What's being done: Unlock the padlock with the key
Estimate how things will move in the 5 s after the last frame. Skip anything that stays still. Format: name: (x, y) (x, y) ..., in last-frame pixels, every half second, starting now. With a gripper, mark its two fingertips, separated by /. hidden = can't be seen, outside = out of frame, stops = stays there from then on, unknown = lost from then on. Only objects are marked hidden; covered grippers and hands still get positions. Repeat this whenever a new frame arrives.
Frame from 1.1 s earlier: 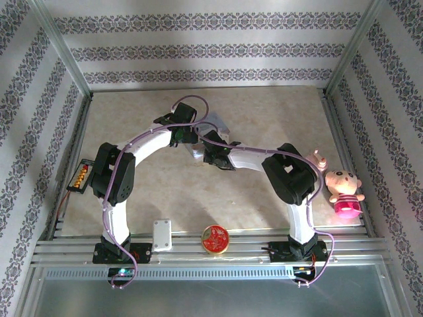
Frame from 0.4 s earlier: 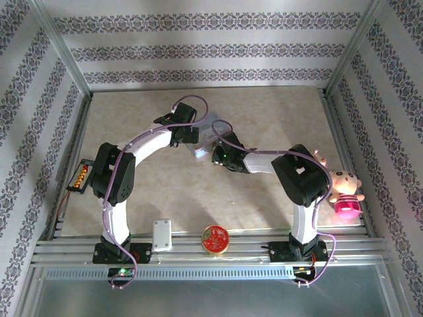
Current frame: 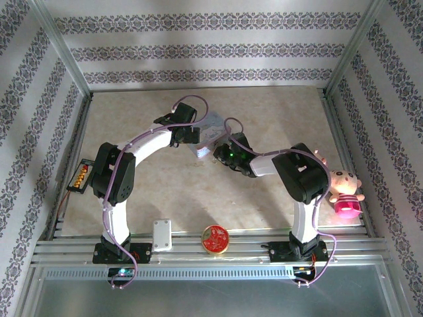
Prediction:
light blue tin box: (207, 134) (207, 134) (207, 133) (206, 132) (209, 126) (213, 121) stops
small black padlock with key: (215, 145) (215, 145) (215, 146) (229, 156) (241, 163) (245, 162) stops
robot's left gripper: (170, 136)/(192, 137) (171, 137)/(193, 137) (171, 137)/(193, 137) (172, 136)/(188, 136) (181, 127)/(195, 125) (178, 123)/(195, 115) (148, 130)/(168, 123) (121, 152)/(144, 146) (119, 152)/(143, 150) (128, 151)/(150, 152) (129, 149)/(151, 150)
robot's right gripper: (216, 153)/(217, 154) (216, 150)/(217, 151) (215, 147)/(216, 148) (231, 154)/(232, 155) (240, 163)/(241, 164) (247, 164)/(249, 165) (246, 163)/(248, 164) (250, 158)/(261, 161) (269, 144)/(292, 148) (276, 145)/(300, 148) (276, 149)/(299, 151)

